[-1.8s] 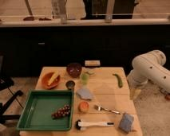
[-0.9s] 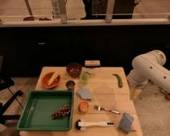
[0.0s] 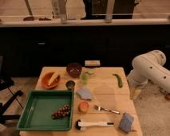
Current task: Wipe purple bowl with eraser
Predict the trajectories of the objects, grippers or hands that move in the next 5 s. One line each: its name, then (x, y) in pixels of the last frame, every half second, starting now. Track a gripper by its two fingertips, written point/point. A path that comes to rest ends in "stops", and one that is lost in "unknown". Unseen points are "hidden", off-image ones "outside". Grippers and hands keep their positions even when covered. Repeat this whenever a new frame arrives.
robot's right gripper: (132, 99)/(127, 80) (132, 99)/(127, 80) (128, 95)/(124, 76) (120, 88)/(116, 69) (113, 80)/(109, 63) (112, 80)/(108, 62) (111, 78)/(107, 60) (104, 74)/(100, 58) (100, 73)/(96, 57) (98, 71)/(94, 56) (97, 69)/(93, 56)

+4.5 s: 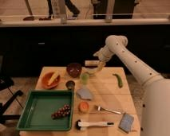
whiteboard eraser: (92, 64) (92, 64) (92, 64) (92, 64) (92, 64) (92, 64) (92, 64) (93, 64) (94, 66) (91, 65) (86, 65)
robot's right gripper: (98, 71)/(94, 56) (97, 69)/(93, 56) (97, 70)/(94, 57) (98, 71)/(95, 58) (98, 71)/(95, 58) (98, 71)/(95, 58) (98, 71)/(95, 59) (97, 71)/(95, 61) (97, 68)/(97, 65) (97, 65)/(96, 62) (89, 63)/(88, 60)

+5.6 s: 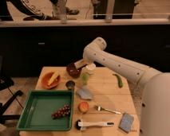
whiteboard eraser: (81, 64) (81, 64) (80, 65) (80, 65) (80, 65) (79, 65) (77, 66) stops
robot's right gripper: (87, 62)/(85, 59) (84, 62)/(83, 59) (84, 62)/(82, 60) (85, 63)/(83, 60) (85, 63)/(83, 60) (83, 62)/(81, 59) (82, 64)/(80, 62) (79, 65)/(78, 63) (79, 66)/(78, 64) (80, 64)/(78, 62) (77, 64)/(75, 62)

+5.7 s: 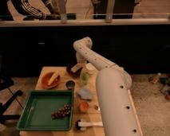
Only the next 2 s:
whiteboard eraser: (77, 68) (76, 67) (75, 66) (73, 67) (74, 68)
robot's right gripper: (81, 66)/(80, 64) (81, 64)/(80, 62) (79, 64)/(77, 62) (76, 65)/(75, 63) (78, 66)/(76, 64)

